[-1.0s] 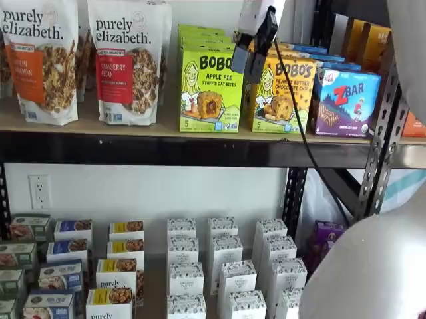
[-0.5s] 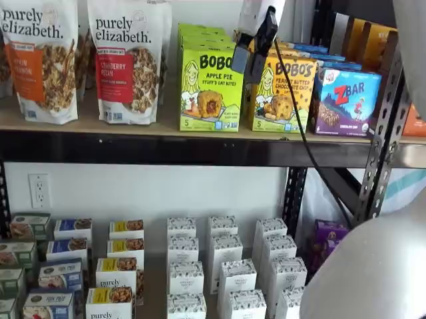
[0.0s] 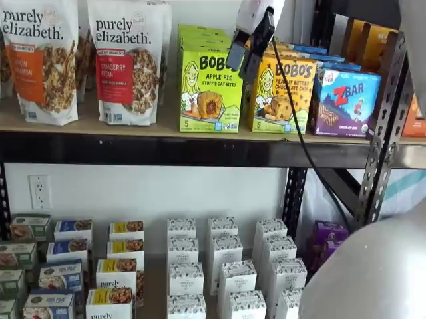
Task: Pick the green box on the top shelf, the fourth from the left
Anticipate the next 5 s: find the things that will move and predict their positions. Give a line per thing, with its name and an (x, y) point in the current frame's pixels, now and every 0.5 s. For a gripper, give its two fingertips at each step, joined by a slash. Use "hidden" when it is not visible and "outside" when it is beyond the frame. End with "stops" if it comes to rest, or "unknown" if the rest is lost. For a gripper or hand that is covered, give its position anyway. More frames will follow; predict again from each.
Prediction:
robot gripper: (246, 80)/(232, 68) (234, 78)/(224, 58) (228, 70)/(221, 50) (223, 62)/(218, 42) (219, 56)/(216, 36) (220, 57)/(216, 37) (223, 60)/(218, 41) (228, 67)/(220, 47) (229, 71)/(221, 51) (227, 75)/(220, 54) (226, 79)/(219, 56)

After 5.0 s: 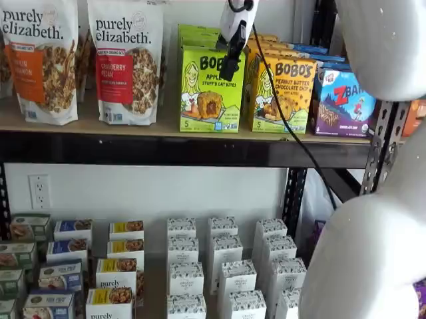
green Bobo's apple pie box: (212, 90) (212, 90) (212, 90) (212, 90) (212, 90) (211, 88) (212, 88) (216, 85) (219, 84) (222, 85) (228, 88)
robot gripper: (226, 79)/(219, 56) (226, 82)/(220, 59) (225, 82)/(220, 62) (224, 82)/(220, 65) (222, 82)/(220, 68) (222, 81)/(220, 69) (223, 80)/(221, 68) (226, 77)/(224, 65) (229, 75)/(226, 63) (234, 77)/(231, 65) (240, 81)/(236, 68)

